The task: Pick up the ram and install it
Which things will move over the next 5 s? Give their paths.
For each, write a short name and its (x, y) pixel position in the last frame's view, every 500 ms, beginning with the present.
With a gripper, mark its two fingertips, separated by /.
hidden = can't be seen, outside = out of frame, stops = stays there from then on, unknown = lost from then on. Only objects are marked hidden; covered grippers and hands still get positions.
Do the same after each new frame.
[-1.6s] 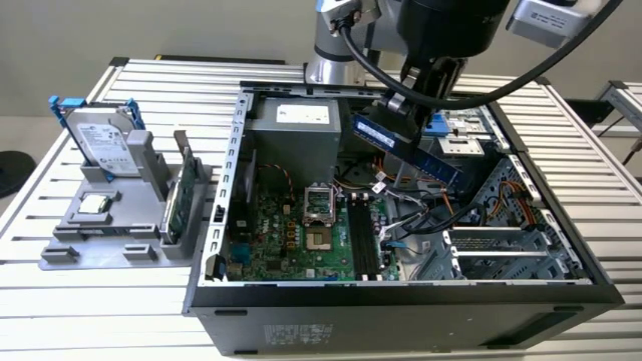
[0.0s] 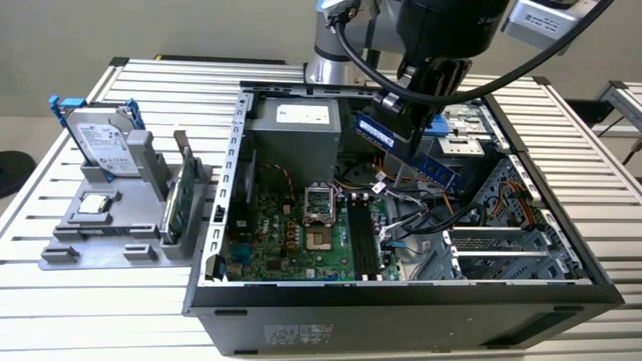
gripper: (403, 152)/(403, 152) (403, 152)/(403, 152) (403, 152)/(403, 152) (403, 153)/(403, 153) (402, 154)/(402, 154) (402, 154)/(402, 154) (402, 155)/(402, 155) (400, 159)/(400, 159) (400, 161)/(400, 161) stops

